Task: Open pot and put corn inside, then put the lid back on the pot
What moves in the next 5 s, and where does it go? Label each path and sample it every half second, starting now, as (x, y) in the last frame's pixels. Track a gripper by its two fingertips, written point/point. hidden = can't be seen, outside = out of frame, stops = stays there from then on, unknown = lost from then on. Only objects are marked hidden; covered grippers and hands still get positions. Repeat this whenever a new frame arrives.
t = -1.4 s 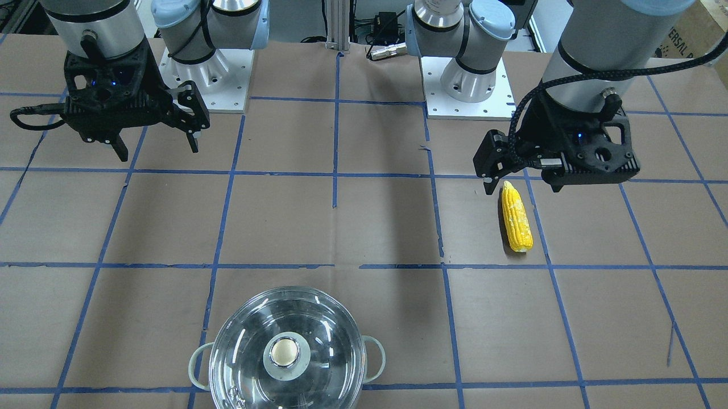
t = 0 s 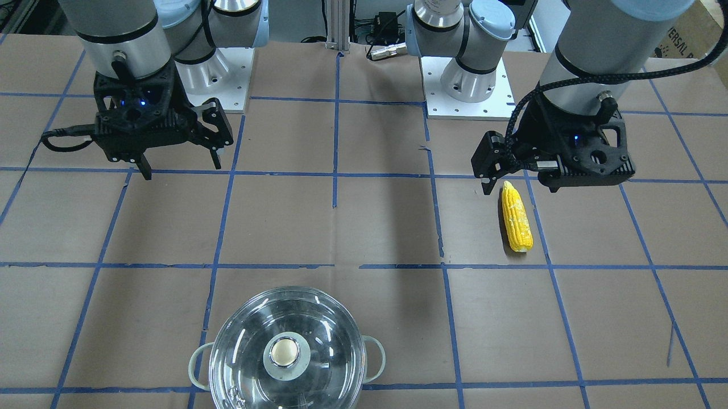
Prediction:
glass pot lid with knob: (287, 352) (287, 352) (287, 352) (287, 352) (287, 352) (287, 352) (283, 353) (261, 325) (213, 251) (165, 177) (143, 158)
robot's left gripper: (547, 188)/(487, 190) (546, 187)/(487, 189) (545, 188)/(486, 190) (544, 190)/(485, 192) (548, 193)/(489, 196) (547, 193)/(488, 196) (546, 193)/(488, 196) (547, 193)/(489, 195) (571, 195)/(515, 198) (570, 213)/(524, 211) (549, 217)/(507, 215)
robot's right gripper: (218, 169)/(155, 178) (260, 228)/(196, 237) (289, 311)/(229, 322) (301, 346)/(242, 356) (304, 352)/(245, 362) (307, 355)/(250, 365) (294, 359)/(263, 365) (291, 355)/(259, 361) (226, 280)/(188, 290) (178, 154)/(136, 161) (169, 135)/(128, 140)

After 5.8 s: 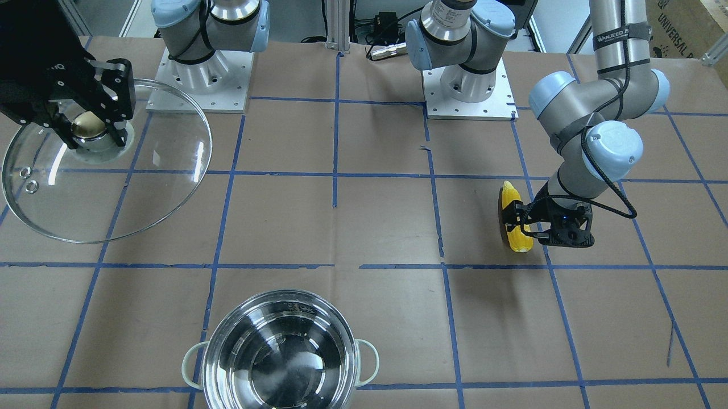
glass pot lid with knob: (107, 160) (107, 164) (107, 167) (148, 157) (162, 140) (171, 120) (171, 122) (169, 129) (167, 135) (167, 143) (192, 175)
yellow corn cob: (516, 217) (518, 214) (519, 211) (512, 228) (431, 285) (335, 350) (313, 363) (306, 366) (298, 368) (292, 365) (289, 364)
robot's left gripper: (546, 230)/(507, 227) (538, 235)/(502, 233) (529, 227)/(514, 226) (529, 243)/(515, 242) (458, 294)/(441, 293) (349, 349)/(330, 349) (307, 353)/(290, 352) (312, 365)/(280, 361) (328, 368)/(270, 360) (352, 345)/(293, 338) (398, 297)/(336, 292)
robot's right gripper: (124, 148)/(82, 150) (125, 156)/(84, 157) (125, 152)/(84, 154) (162, 147)/(125, 151) (185, 134)/(153, 138) (188, 111)/(156, 114) (187, 113)/(155, 117) (188, 118)/(156, 121) (180, 128)/(146, 131) (180, 131)/(147, 133) (193, 152)/(160, 154)

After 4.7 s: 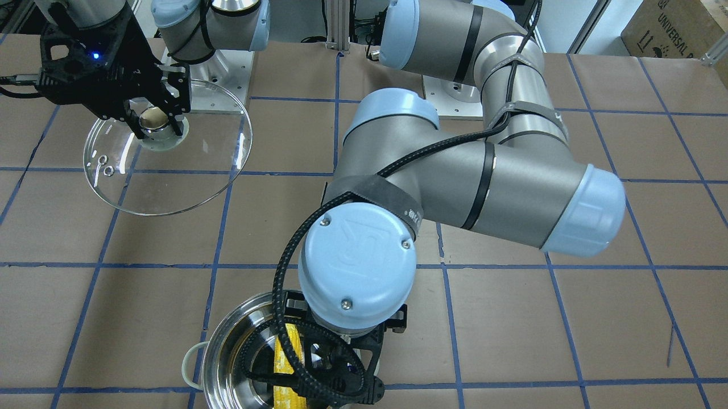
glass pot lid with knob: (167, 147) (215, 202) (253, 253) (261, 289) (269, 326) (276, 349) (281, 351) stops
robot's left gripper: (375, 323)/(314, 317) (416, 273)/(354, 269) (426, 265)/(364, 263) (448, 225)/(386, 225) (492, 193)/(440, 194) (506, 176)/(454, 176) (524, 174)/(469, 173) (546, 175)/(492, 176) (543, 178)/(489, 180) (537, 184)/(485, 185) (536, 187)/(485, 188)
robot's right gripper: (183, 136)/(150, 138) (223, 179)/(191, 181) (272, 249)/(242, 251) (285, 312)/(253, 315) (287, 347)/(255, 350) (293, 353)/(261, 356) (300, 356)/(269, 360) (301, 368)/(269, 372) stops

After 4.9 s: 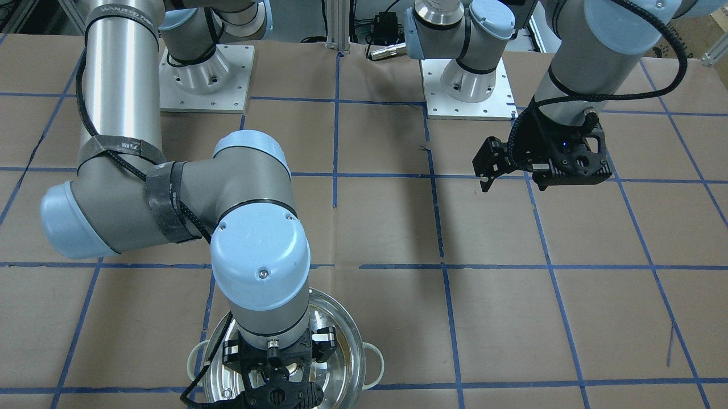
robot's left gripper: (537, 187)/(485, 188) (536, 182)/(484, 182) (529, 186)/(478, 185) (531, 188)/(479, 187) (537, 188)/(485, 187) (543, 188)/(491, 189) (542, 188)/(491, 189) (538, 193)/(486, 193) (531, 196)/(480, 196) (529, 199)/(479, 199) (529, 203)/(479, 203)
robot's right gripper: (302, 367)/(270, 371) (302, 364)/(270, 368) (302, 360)/(270, 364) (305, 355)/(264, 360) (299, 358)/(243, 365) (264, 356)/(202, 367) (249, 300)/(187, 313) (233, 232)/(173, 244) (223, 180)/(162, 190) (209, 161)/(146, 170) (209, 161)/(146, 169)

